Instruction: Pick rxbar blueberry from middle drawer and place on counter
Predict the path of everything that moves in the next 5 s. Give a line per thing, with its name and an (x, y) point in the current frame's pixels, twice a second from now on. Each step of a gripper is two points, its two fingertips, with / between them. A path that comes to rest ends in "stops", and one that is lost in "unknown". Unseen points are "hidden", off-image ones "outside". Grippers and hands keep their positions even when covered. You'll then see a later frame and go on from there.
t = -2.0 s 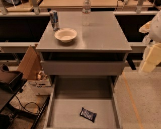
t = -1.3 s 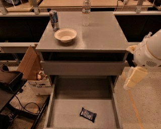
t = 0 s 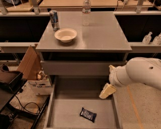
robot gripper with cream fingers: (101, 97)/(110, 66) (97, 106)/(106, 76) (93, 114)/(102, 87) (90, 121)/(98, 95) (88, 123)/(96, 99) (87, 123)/(96, 100) (87, 124)/(96, 101) (84, 126)/(94, 105) (82, 126)/(91, 107) (83, 122)/(90, 110) (84, 119)/(88, 112)

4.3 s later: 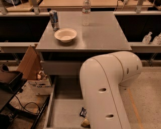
dark blue rxbar blueberry bar: (88, 115) (88, 115) (88, 115) (87, 117) (84, 121) (82, 118) (80, 103) (84, 94) (89, 85) (94, 73) (99, 46)
robot gripper with cream fingers: (82, 125)/(91, 108) (84, 119)/(88, 112) (84, 119)/(88, 112) (83, 121)/(87, 113) (80, 126)/(85, 116) (79, 122)/(83, 111) (76, 108)/(80, 98) (80, 98)/(84, 89) (84, 88)/(89, 80) (89, 75)/(94, 68) (94, 49)/(99, 39)

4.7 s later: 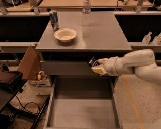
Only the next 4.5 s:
dark blue rxbar blueberry bar: (97, 66) (100, 36) (100, 25) (99, 23) (103, 22) (107, 22) (102, 25) (98, 28) (97, 31) (96, 36)
robot gripper with cream fingers: (92, 68)/(97, 61) (95, 40)/(100, 29) (95, 29)/(100, 17) (94, 28)/(98, 15) (98, 26)/(102, 14) (103, 26)/(106, 15) (99, 30)/(100, 20) (96, 32)/(96, 22) (96, 35)/(95, 19) (98, 38)/(94, 16)

